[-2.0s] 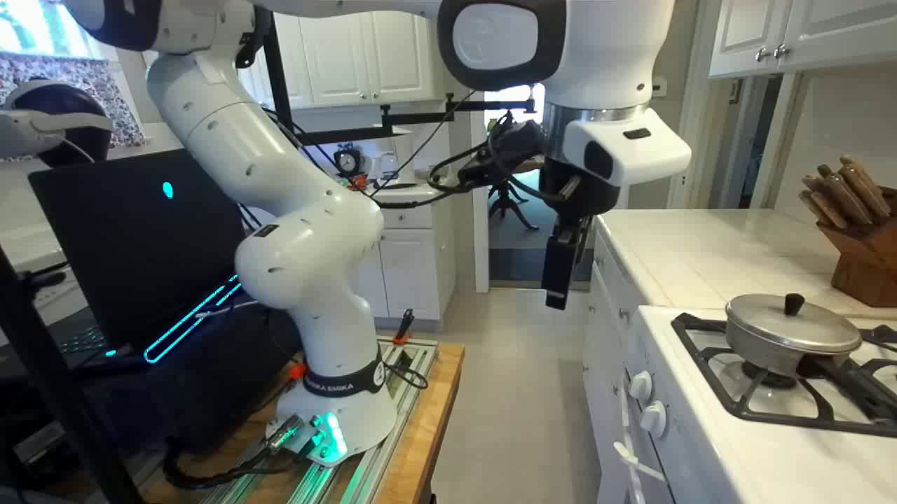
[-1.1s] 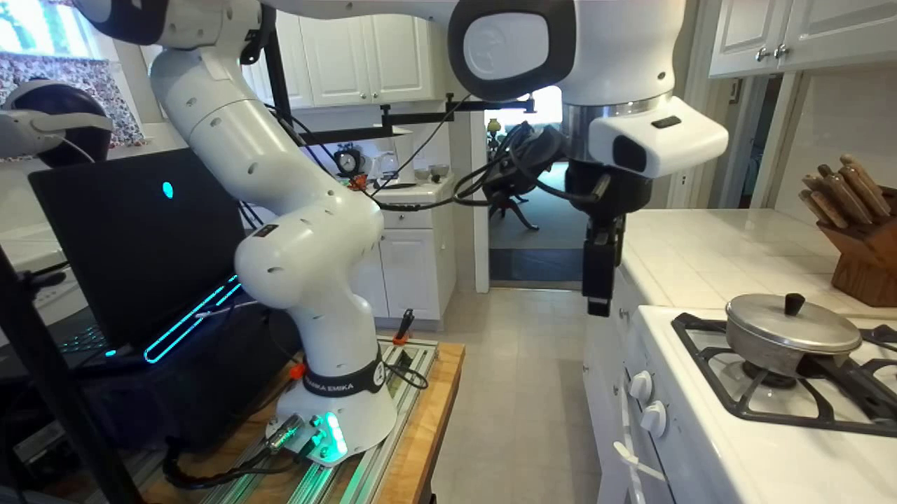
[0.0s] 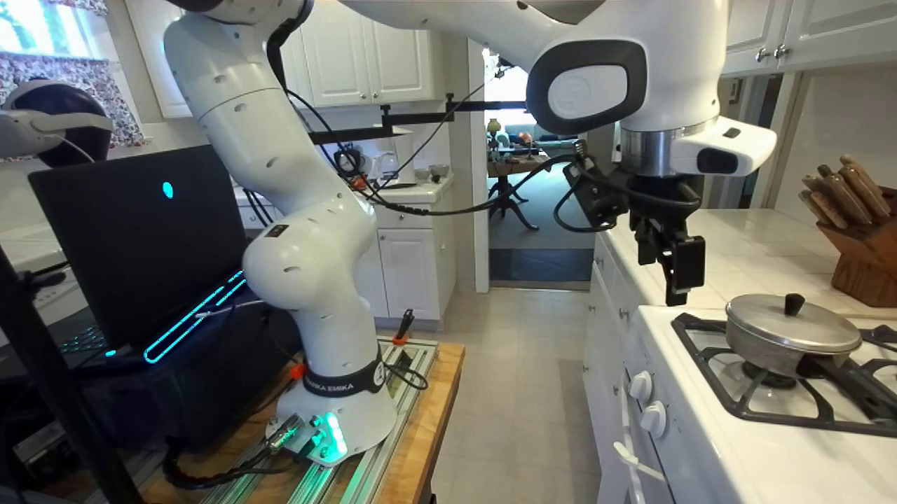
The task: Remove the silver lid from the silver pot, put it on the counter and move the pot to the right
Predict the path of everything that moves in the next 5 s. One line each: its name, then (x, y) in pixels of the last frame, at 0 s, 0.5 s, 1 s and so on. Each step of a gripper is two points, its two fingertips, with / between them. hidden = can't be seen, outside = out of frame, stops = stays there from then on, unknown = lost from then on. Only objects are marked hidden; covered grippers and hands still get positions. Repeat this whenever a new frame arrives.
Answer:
gripper: (674, 304)/(648, 266) (693, 296)/(663, 259) (742, 292)/(705, 256) (764, 299)/(726, 265) (787, 301)/(746, 267) (799, 308)/(757, 275) (798, 311)/(756, 279) (803, 312)/(761, 281) (794, 308)/(771, 291) (800, 308)/(771, 287) (811, 308)/(768, 279)

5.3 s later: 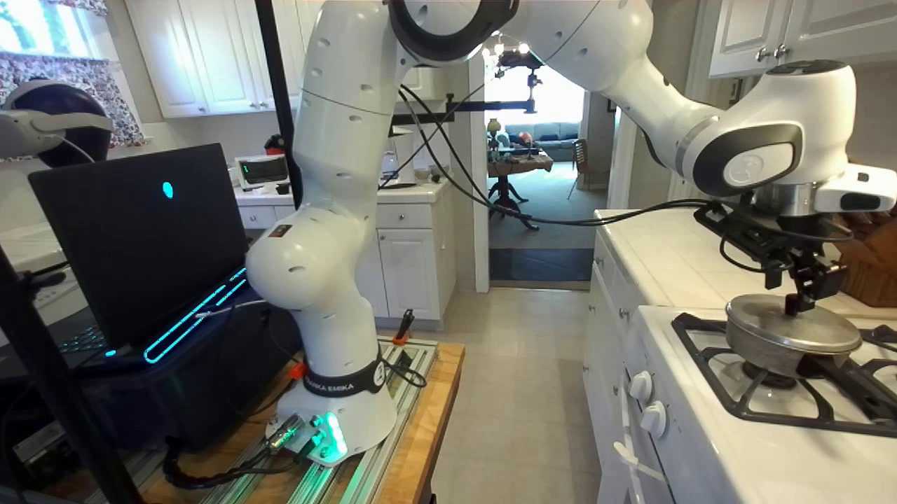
silver lid with black knob: (792, 321) (792, 307) (792, 294) (778, 274) (738, 260) (700, 267) (684, 284) (684, 290) (688, 292) stops
gripper: (804, 309)/(773, 288) (797, 305)/(785, 296) (800, 294)/(787, 286) (792, 258)/(779, 251) (745, 243)/(734, 237) (705, 256)/(695, 250) (691, 274)/(682, 268) (691, 282)/(682, 275) (696, 282)/(687, 276) (704, 284)/(685, 271) (722, 272)/(688, 249)

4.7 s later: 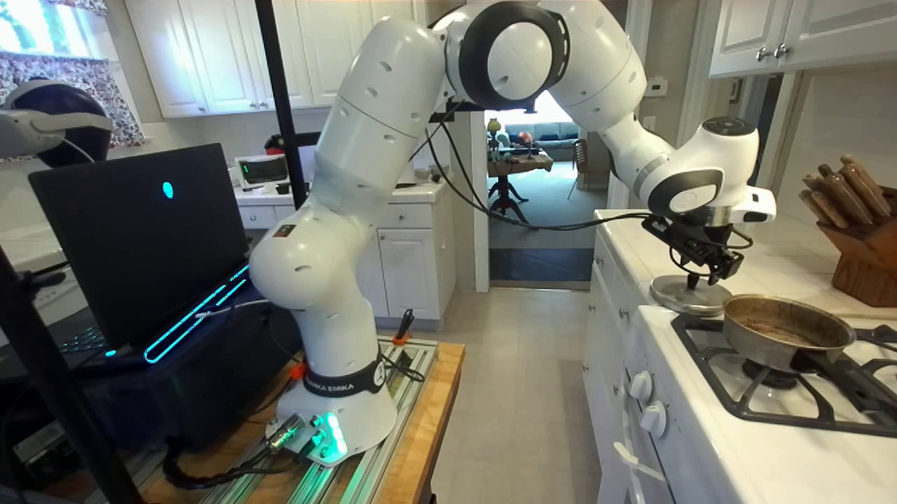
gripper: (711, 282)/(686, 265) (730, 262)/(694, 240) (772, 242)/(731, 220) (845, 254)/(798, 224) (858, 304)/(828, 263) (831, 334)/(835, 290) (821, 353)/(843, 312) (810, 380)/(836, 339) (817, 392)/(842, 352) (828, 394)/(851, 354) (836, 402)/(852, 372)

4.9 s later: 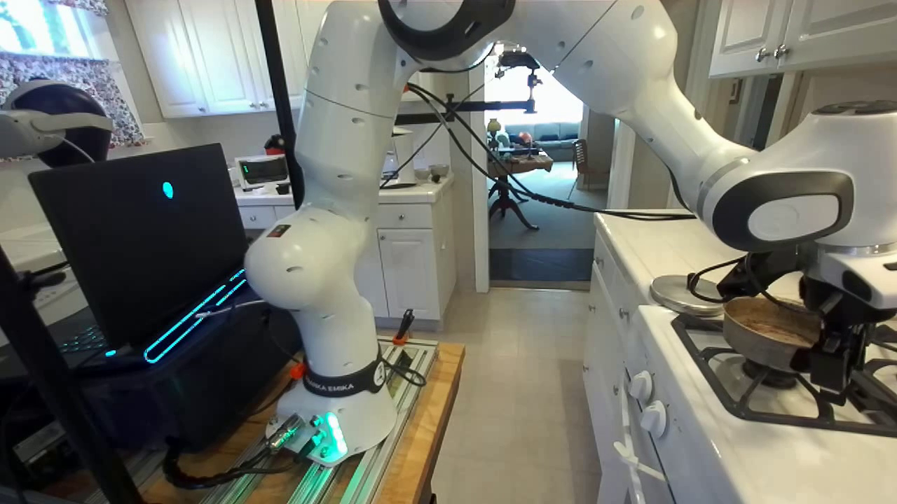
silver pot with black handle: (795, 342) (758, 339) (743, 343) (738, 346) (743, 348) (753, 352) (758, 359) (758, 369) (768, 374) (780, 378) (783, 377)
gripper: (832, 400)/(850, 368) (850, 401)/(860, 382) (855, 405)/(866, 384) (862, 402)/(867, 391) (869, 404)/(875, 393) (893, 408)/outside outside (885, 435)/outside outside outside outside

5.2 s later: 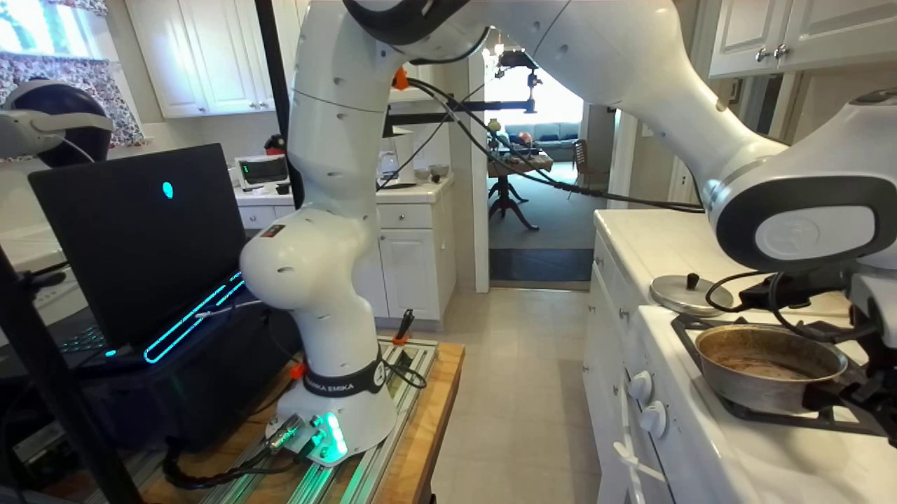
gripper: outside outside outside (896, 454)/outside (892, 448)/outside (865, 430)/outside (851, 434)/outside (848, 439)/(887, 401) (846, 447)/(884, 411) (836, 451)/(873, 417) (839, 456)/(871, 426)

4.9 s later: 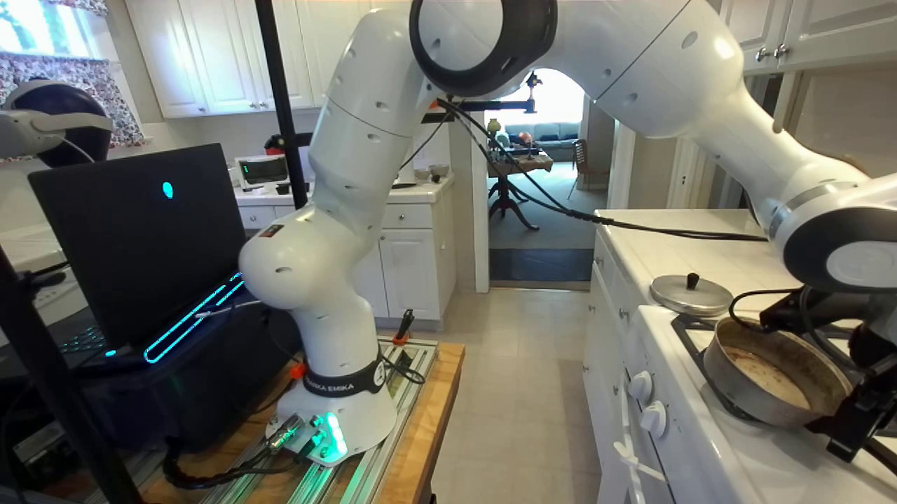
silver pot with black handle: (785, 377) (785, 377) (787, 375) (788, 373) (794, 370) (807, 373) (820, 392) (823, 402) (839, 420) (871, 451) (894, 473)
gripper: (838, 455)/(871, 425) (843, 455)/(866, 434) (850, 451)/(859, 442) (851, 449)/(860, 440) (876, 432)/(884, 423) outside outside outside outside outside outside

